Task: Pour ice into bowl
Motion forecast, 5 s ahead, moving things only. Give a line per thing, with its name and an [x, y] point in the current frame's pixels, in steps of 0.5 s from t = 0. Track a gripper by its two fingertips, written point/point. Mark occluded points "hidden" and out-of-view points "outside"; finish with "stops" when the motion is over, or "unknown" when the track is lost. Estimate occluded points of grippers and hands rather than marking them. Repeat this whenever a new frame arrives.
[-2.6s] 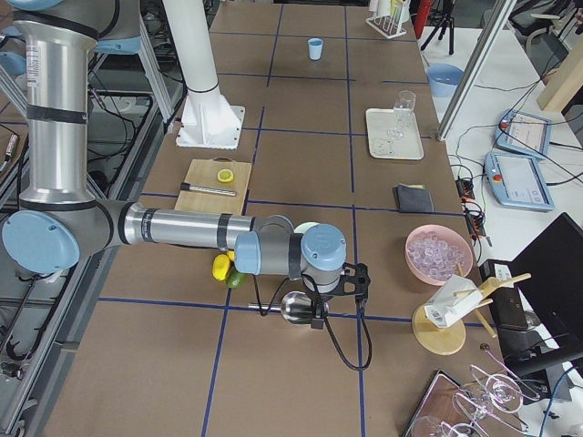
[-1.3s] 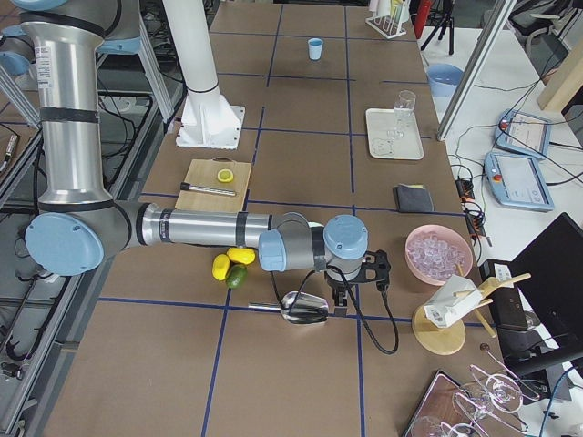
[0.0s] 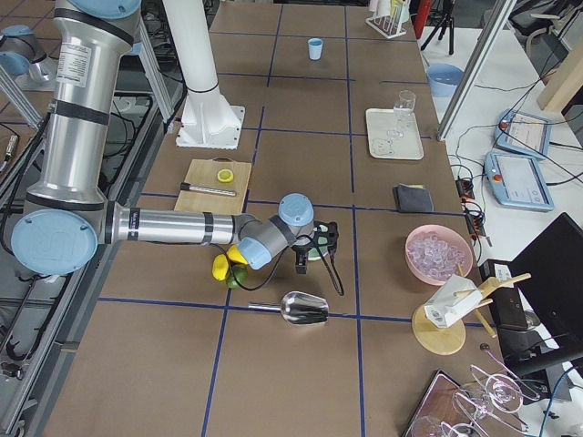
pale green bowl: [310, 240] [310, 236] [310, 232] [311, 225] [318, 195] [325, 165] [321, 135] [318, 116] [316, 96] stops
robot's left gripper: outside/[327, 2] outside/[326, 3] outside/[327, 4] [326, 8]/[324, 16] [319, 4]/[317, 12] [314, 13]/[313, 21] [306, 28]/[306, 35] [299, 37]/[299, 45] [300, 35]/[301, 44] [303, 36]/[304, 45] [304, 39]/[305, 47]
robot's right gripper: [305, 242]/[303, 268] [306, 247]/[304, 269] [307, 254]/[307, 256] [306, 233]/[306, 235] [312, 205]/[312, 206] [318, 182]/[318, 183] [315, 144]/[315, 145] [305, 113]/[304, 113] [307, 104]/[307, 105] [311, 95]/[311, 96] [312, 96]/[311, 96]

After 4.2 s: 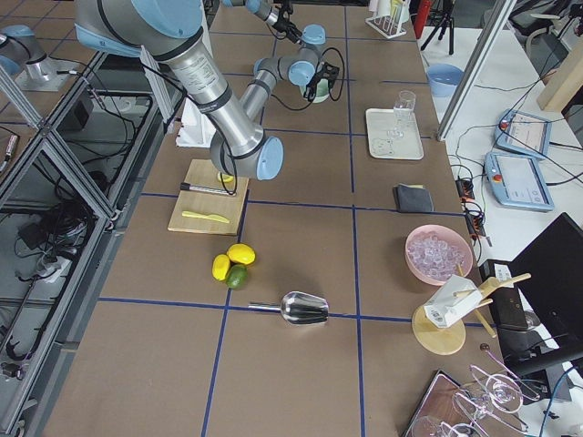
robot's left gripper: [301, 35]/[303, 44] [303, 37]/[305, 46] [304, 39]/[305, 48] [305, 42]/[306, 51] [306, 43]/[308, 52] [309, 45]/[311, 54] [314, 46]/[317, 55] [318, 44]/[321, 54] [323, 44]/[325, 51] [330, 35]/[331, 43] [335, 44]/[334, 53]
robot's right gripper: [310, 101]/[310, 102] [311, 94]/[311, 95] [313, 96]/[312, 97] [316, 96]/[313, 102] [318, 89]/[313, 102] [321, 83]/[315, 97] [324, 76]/[318, 90] [327, 77]/[321, 93] [329, 79]/[324, 94] [326, 87]/[321, 103] [324, 97]/[319, 113]

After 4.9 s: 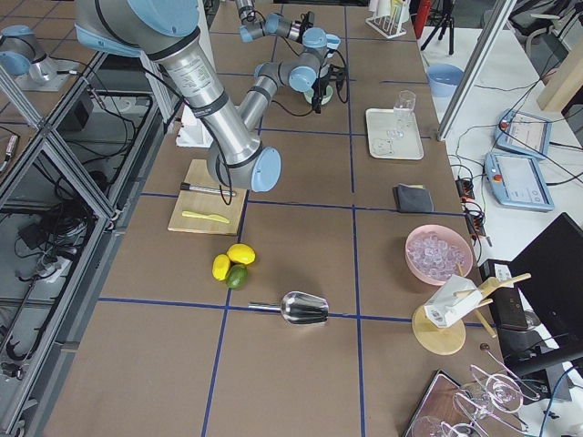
light blue cup: [330, 41] [328, 47] [327, 54] [326, 59] [326, 60] [325, 59] [326, 58] [326, 56] [325, 52] [324, 47] [323, 42]
robot's left gripper: [334, 42]/[333, 51] [337, 48]/[335, 58] [338, 49]/[335, 62] [334, 55]/[330, 69] [334, 56]/[329, 69] [334, 56]/[330, 67] [334, 55]/[330, 65] [334, 53]/[331, 61] [334, 53]/[331, 61] [334, 51]/[331, 59] [330, 39]/[328, 48]
robot's right gripper: [323, 95]/[318, 112] [323, 105]/[319, 122] [321, 112]/[317, 129] stops

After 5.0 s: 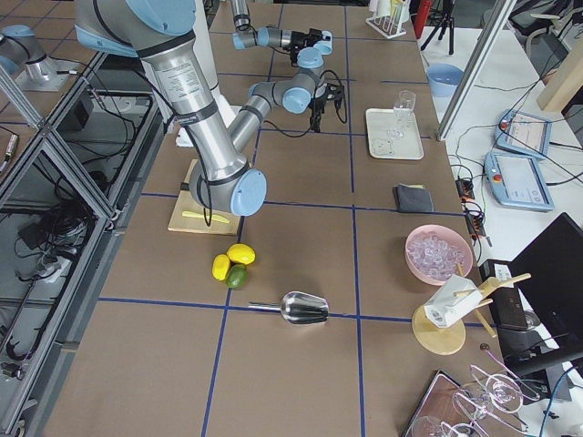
light blue cup: [322, 42] [320, 33] [318, 25] [317, 22] [315, 25] [315, 28] [315, 31] [315, 33] stops
robot's left gripper: [330, 39]/[328, 47] [326, 22]/[324, 31] [324, 14]/[323, 25] [323, 16]/[321, 28] [323, 22]/[319, 35] [322, 26]/[319, 37] [321, 29]/[319, 36] [320, 32]/[318, 38] [320, 35]/[318, 41] stops
robot's right gripper: [322, 114]/[318, 132] [321, 114]/[317, 131] [322, 112]/[318, 130] [322, 112]/[318, 129] [324, 110]/[320, 128] [324, 110]/[321, 128] [326, 111]/[322, 129] [322, 110]/[318, 128] [319, 105]/[314, 121] [318, 96]/[313, 112] [322, 91]/[318, 106]

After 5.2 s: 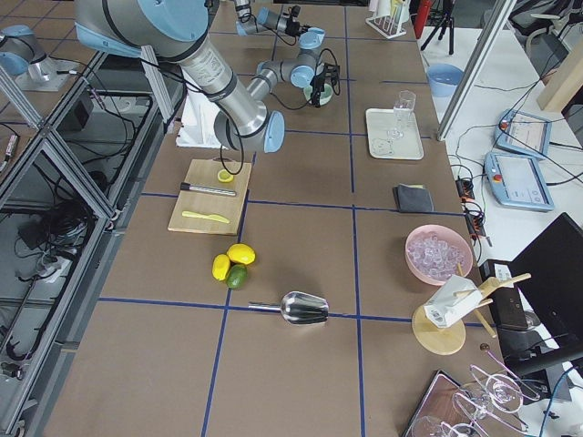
pale green bowl: [318, 93] [318, 93] [318, 93] [318, 91] [318, 87] [320, 84] [322, 80] [325, 90] [325, 108] [323, 134] [321, 162]
robot's left gripper: [320, 37]/[318, 42] [320, 37]/[319, 43] [320, 37]/[319, 43] [320, 36]/[317, 45] [320, 37]/[317, 46] [321, 36]/[318, 45] [325, 32]/[322, 41] [333, 25]/[331, 36] [340, 18]/[339, 30] [342, 11]/[339, 25] [339, 8]/[334, 19]
robot's right gripper: [322, 92]/[318, 107] [319, 95]/[315, 109] [316, 101]/[315, 106] [315, 103]/[315, 104] [317, 98]/[316, 99] [318, 94]/[318, 95] [321, 91]/[321, 92] [324, 101]/[323, 102] [323, 119]/[323, 119] [322, 144]/[322, 145] [322, 180]/[322, 181]

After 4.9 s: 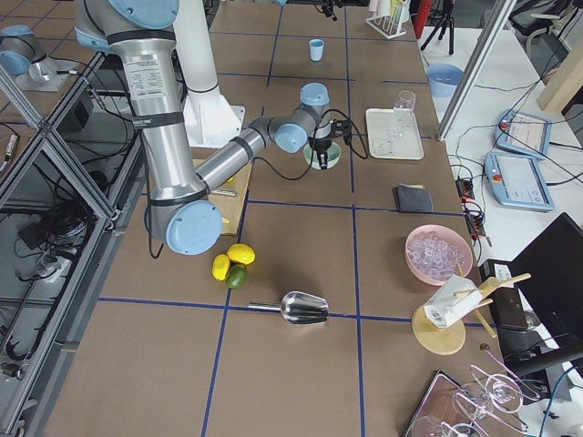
pale green bowl: [322, 154] [317, 188] [313, 221] [311, 233] [310, 236] [310, 239] hidden hidden hidden [310, 239] [310, 239]
robot's left gripper: [340, 8]/[335, 20] [341, 2]/[336, 13] outside/[337, 7] outside/[337, 6] outside/[336, 4] outside outside outside stops
robot's right gripper: [324, 170]/[324, 171] [315, 210]/[315, 211] [311, 242]/[311, 243] [311, 249]/[311, 254] [317, 240]/[316, 264] [323, 252]/[325, 280] [325, 260]/[329, 291] [324, 268]/[326, 301] [324, 272]/[325, 306] [321, 283]/[321, 316] [322, 282]/[322, 315]

